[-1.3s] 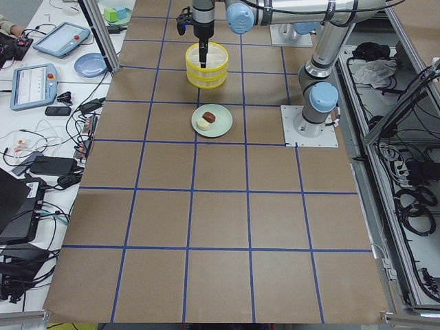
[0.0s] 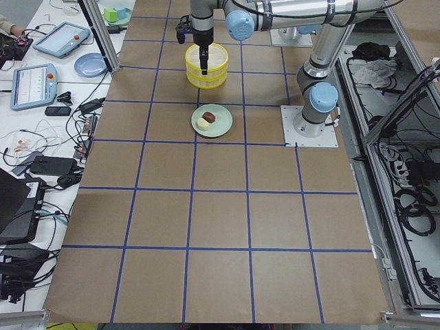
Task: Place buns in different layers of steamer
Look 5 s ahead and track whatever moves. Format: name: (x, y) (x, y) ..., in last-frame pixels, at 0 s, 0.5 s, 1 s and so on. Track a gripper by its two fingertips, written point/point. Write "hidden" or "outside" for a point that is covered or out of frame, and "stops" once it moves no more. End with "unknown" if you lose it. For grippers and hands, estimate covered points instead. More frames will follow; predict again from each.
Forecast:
white bun: (203, 124) (203, 124) (203, 124) (203, 124) (203, 124) (204, 124) (201, 118) (194, 101) hidden hidden hidden
yellow steamer layer: (207, 60) (207, 60) (206, 59) (205, 58) (206, 46) (207, 33) (208, 25) (208, 25) (208, 25) (208, 27) (207, 35)
left gripper: (205, 74)/(204, 69) (200, 92)/(197, 88) (196, 109)/(191, 104) (192, 124)/(186, 119) (196, 126)/(191, 121) (201, 126)/(197, 122) (202, 120)/(199, 116) (195, 101)/(191, 99) (196, 78)/(191, 76) (199, 63)/(194, 61) (197, 78)/(192, 75)
right gripper: outside (203, 41)/(203, 38) (204, 42)/(204, 39) (204, 43)/(204, 40) (204, 32)/(204, 29) (204, 20)/(203, 17) (204, 12)/(203, 9) (204, 12)/(203, 9) (204, 12)/(203, 9) (204, 14)/(204, 11) (204, 21)/(204, 18)

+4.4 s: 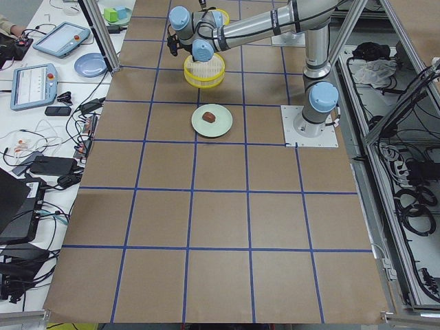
brown bun: (209, 117) (209, 117) (209, 117) (209, 117) (209, 117) (209, 117) (206, 106) (200, 89) (196, 72) (201, 53) (210, 61)
yellow steamer layer: (208, 25) (207, 33) (207, 41) (206, 49) (205, 53) (204, 55) stops
left gripper: (199, 59)/(195, 57) (197, 74)/(192, 71) (195, 89)/(190, 86) (193, 104)/(187, 100) (200, 111)/(195, 107) (208, 118)/(205, 113) (208, 109)/(205, 104) (203, 92)/(199, 87) (198, 74)/(194, 70) (202, 55)/(198, 51) (207, 54)/(202, 50)
right gripper: (204, 12)/(203, 9) (204, 19)/(204, 16) (204, 27)/(204, 24) (204, 34)/(204, 32) (204, 38)/(204, 35) (204, 41)/(204, 38) (204, 42)/(204, 40) (204, 43)/(204, 40) (204, 43)/(204, 41) outside outside

